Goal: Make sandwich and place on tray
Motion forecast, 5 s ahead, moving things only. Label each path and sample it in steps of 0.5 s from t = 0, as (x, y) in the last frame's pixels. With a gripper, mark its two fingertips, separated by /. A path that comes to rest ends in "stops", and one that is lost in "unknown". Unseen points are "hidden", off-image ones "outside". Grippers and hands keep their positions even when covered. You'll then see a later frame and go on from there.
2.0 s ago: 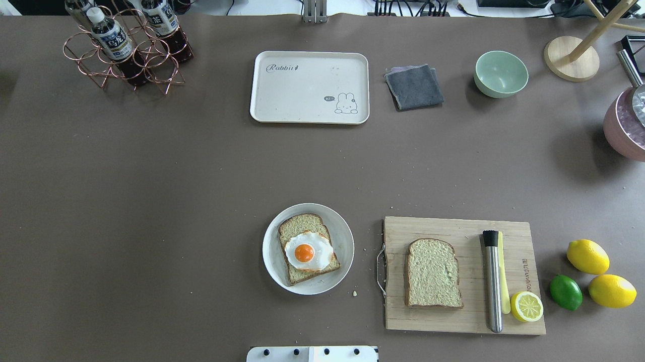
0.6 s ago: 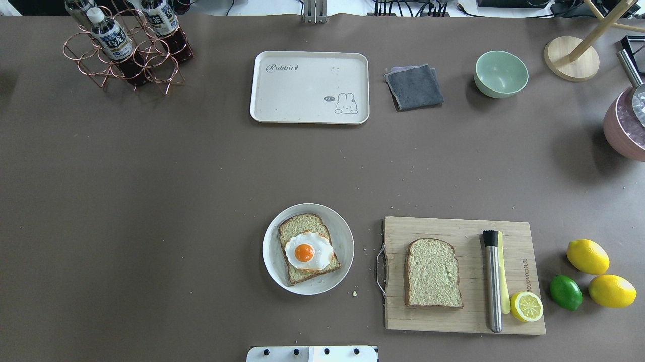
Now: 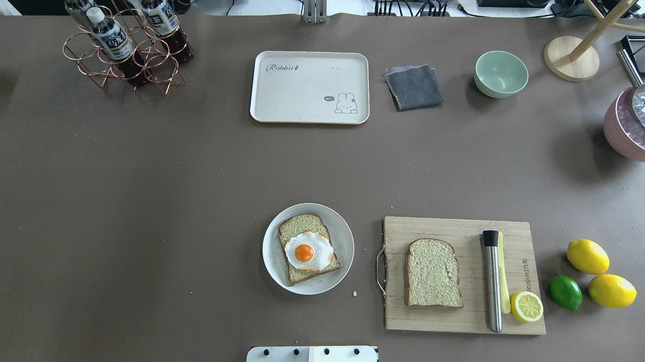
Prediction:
plain bread slice: (433, 274) (433, 274) (433, 274) (433, 274) (433, 274) (433, 274) (433, 274) (433, 274) (430, 272) (423, 268) (366, 257)
robot's right gripper: outside outside outside (580, 188)/(615, 193) (510, 212)/(545, 218) (452, 238)/(487, 244) (448, 254)/(474, 258) (447, 259)/(470, 262) (453, 263)/(457, 263) (445, 257)/(448, 257) (390, 242)/(393, 242)

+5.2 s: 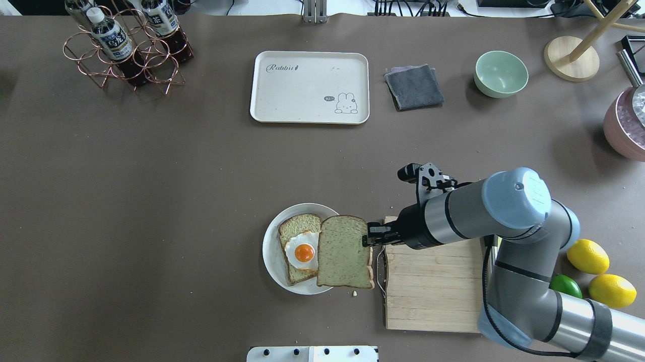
plain bread slice: (345, 252) (301, 256) stops
robot's left gripper: outside outside outside outside outside outside/(19, 183) (94, 199)/(123, 196) (171, 229)/(202, 225) (217, 254)/(249, 249) (247, 266)/(277, 261) (257, 269)/(279, 266)
robot's right gripper: (368, 241)/(371, 241) (326, 243)/(328, 243) (331, 243)/(333, 243) (324, 241)/(331, 241) (321, 232)/(340, 232) (342, 213)/(376, 218) (388, 191)/(421, 199) (435, 173)/(467, 183) (475, 173)/(507, 180) (489, 175)/(520, 182) (497, 174)/(529, 181)

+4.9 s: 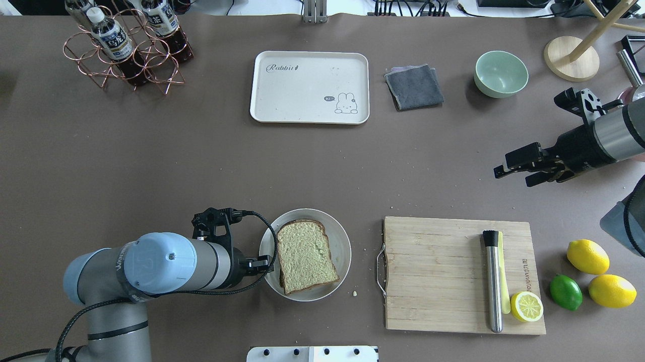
plain bread slice: (305, 256) (306, 257) (308, 264) (306, 233) (302, 172) (305, 99) (305, 82) stops
round white plate: (305, 254) (305, 255) (307, 259) (304, 228) (297, 167) (299, 96) (300, 82) stops
bread slice with egg topping: (304, 254) (305, 255) (307, 259) (304, 227) (297, 167) (302, 98) (304, 83) stops
robot's left gripper: (254, 269)/(277, 266) (263, 268)/(282, 265) (266, 267)/(280, 265) (271, 253)/(272, 253) (261, 173)/(262, 173) (268, 105)/(269, 105) (268, 88)/(277, 85) (232, 82)/(264, 72) (136, 78)/(175, 79) (14, 65)/(53, 74) outside
robot's right gripper: (496, 175)/(528, 181) (498, 174)/(530, 181) (499, 175)/(531, 182) (500, 173)/(531, 180) (509, 160)/(541, 168) (514, 156)/(545, 165) (512, 157)/(543, 166) (518, 153)/(549, 162) (576, 124)/(612, 127) outside outside

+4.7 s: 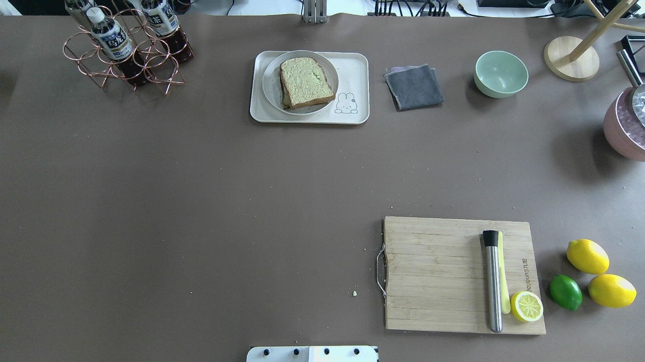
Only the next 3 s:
robot's left gripper: outside/(3, 83) outside outside outside outside outside outside

